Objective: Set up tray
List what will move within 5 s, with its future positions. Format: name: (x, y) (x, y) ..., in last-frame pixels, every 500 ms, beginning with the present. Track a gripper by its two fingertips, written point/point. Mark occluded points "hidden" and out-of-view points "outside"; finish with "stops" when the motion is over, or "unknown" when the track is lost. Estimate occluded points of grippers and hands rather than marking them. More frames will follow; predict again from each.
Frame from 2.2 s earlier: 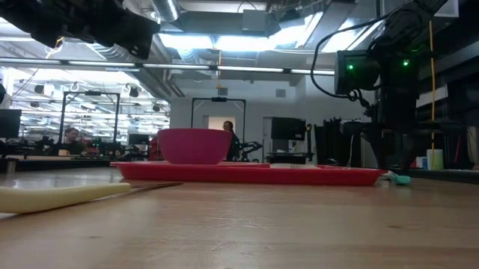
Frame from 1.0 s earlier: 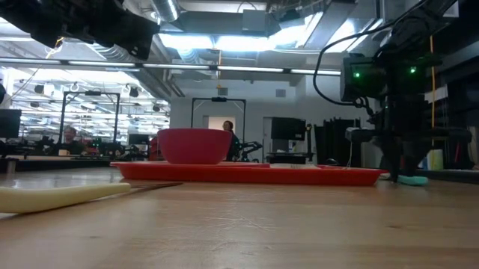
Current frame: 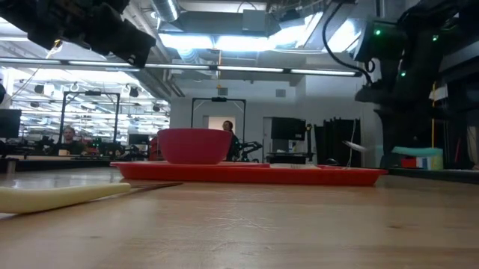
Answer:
teal-handled fork: (393, 149) (376, 143) (338, 126) (307, 127) (289, 121) (286, 121) (288, 131) (287, 147) (289, 153) (289, 157) (288, 162)
robot's right gripper: (386, 152)/(391, 153) (374, 147)/(376, 147) (330, 125)/(332, 126) (306, 131)/(309, 133) (284, 119)/(288, 121) (280, 124)/(285, 126) (285, 132)/(291, 134) (286, 151)/(291, 152) (287, 155)/(292, 156) (287, 160)/(292, 161) (284, 167)/(290, 167)

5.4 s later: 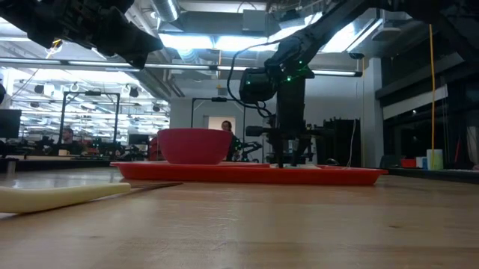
robot's left gripper: (161, 45)/(161, 45) (161, 46)/(161, 46) (161, 46)/(161, 46) (161, 46)/(161, 46) (161, 45)/(161, 45) (158, 49)/(158, 49) (151, 45)/(150, 44) (147, 47)/(147, 47) (167, 83)/(167, 82) (149, 108)/(149, 108) (158, 126)/(158, 126)
robot's right gripper: (281, 172)/(291, 173) (281, 173)/(291, 173) (282, 172)/(291, 173) (281, 154)/(290, 154) (268, 119)/(275, 119) (263, 103)/(264, 103) (267, 95)/(268, 95) (277, 92)/(277, 93) (280, 95)/(280, 96) stops

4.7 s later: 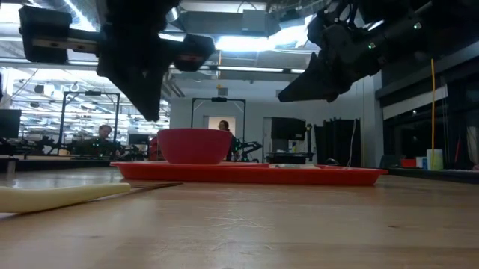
yellow-handled knife: (79, 195) (79, 195) (79, 195) (78, 195) (76, 195) (78, 195) (102, 182) (131, 150) (130, 134) (123, 124) (156, 105)
robot's left gripper: (153, 116)/(153, 116) (158, 130)/(155, 131) (163, 130)/(143, 136) (144, 146)/(122, 151) (130, 187)/(108, 191) (124, 196)/(107, 199) (118, 197)/(111, 198) (137, 155)/(131, 156) (131, 151)/(125, 152) (113, 138)/(108, 138) (151, 107)/(147, 109)

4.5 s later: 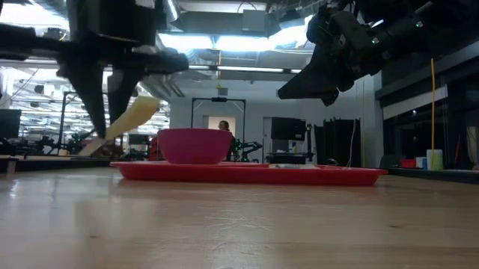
yellow-handled knife: (123, 124) (156, 105) (174, 100) (203, 98) (235, 94) (249, 90) (254, 87) (258, 84) (264, 79) (266, 79) (269, 84)
robot's left gripper: (113, 138)/(108, 138) (151, 107)/(147, 109) (173, 93)/(170, 94) (201, 90)/(198, 92) (232, 84)/(230, 86) (244, 80)/(241, 81) (244, 81)/(241, 83) (254, 74)/(251, 76) (261, 69)/(259, 71) stops
robot's right gripper: (278, 94)/(278, 95) (276, 91)/(276, 92) (266, 60)/(266, 62) (262, 67)/(263, 69) (272, 100)/(272, 101) (265, 75)/(265, 77) (260, 70)/(261, 78) (260, 72)/(262, 84) (259, 70)/(262, 84) (260, 73)/(262, 84) (261, 76)/(261, 79)

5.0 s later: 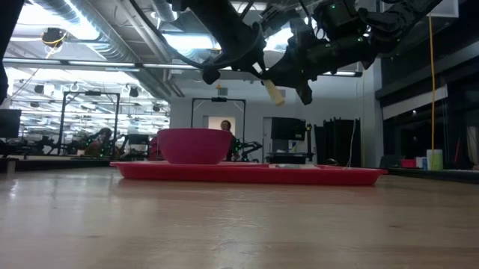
yellow-handled knife: (269, 84) (269, 83) (268, 82) (267, 82) (268, 80) (295, 79) (320, 82) (335, 92) (336, 119) (323, 138) (321, 147)
robot's left gripper: (262, 71)/(260, 73) (266, 65)/(260, 71) (267, 54)/(259, 64) (239, 38)/(238, 39) (222, 44)/(222, 44) (191, 47)/(191, 47) (191, 48)/(191, 48) (191, 49)/(191, 49) stops
robot's right gripper: (261, 76)/(261, 79) (261, 75)/(261, 79) (262, 79)/(263, 82) (262, 81)/(263, 83) (262, 80)/(262, 82) (289, 72)/(290, 75) (313, 83)/(315, 85) (333, 93)/(336, 95) (333, 119)/(336, 121) (318, 140)/(321, 142) (313, 142)/(317, 144)

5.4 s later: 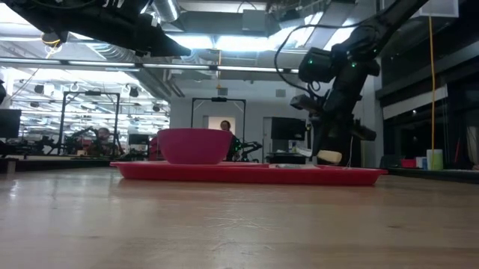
yellow-handled knife: (319, 155) (320, 164) (319, 164) (323, 167) stops
robot's left gripper: (189, 52)/(189, 52) (189, 52)/(189, 52) (189, 52)/(189, 52) (189, 52)/(189, 52) (189, 52)/(189, 52) (189, 53)/(189, 53) (191, 50)/(191, 50) (190, 51)/(190, 51) (181, 62)/(181, 62) (149, 59)/(149, 59) (135, 60)/(135, 60)
robot's right gripper: (313, 155)/(317, 157) (313, 166)/(317, 168) (312, 165)/(316, 167) (313, 165)/(316, 167) (318, 168)/(325, 170) (319, 167)/(324, 169) (318, 149)/(322, 151) (319, 127)/(320, 127) (302, 108)/(302, 108) (296, 89)/(296, 89) (299, 69)/(299, 70)

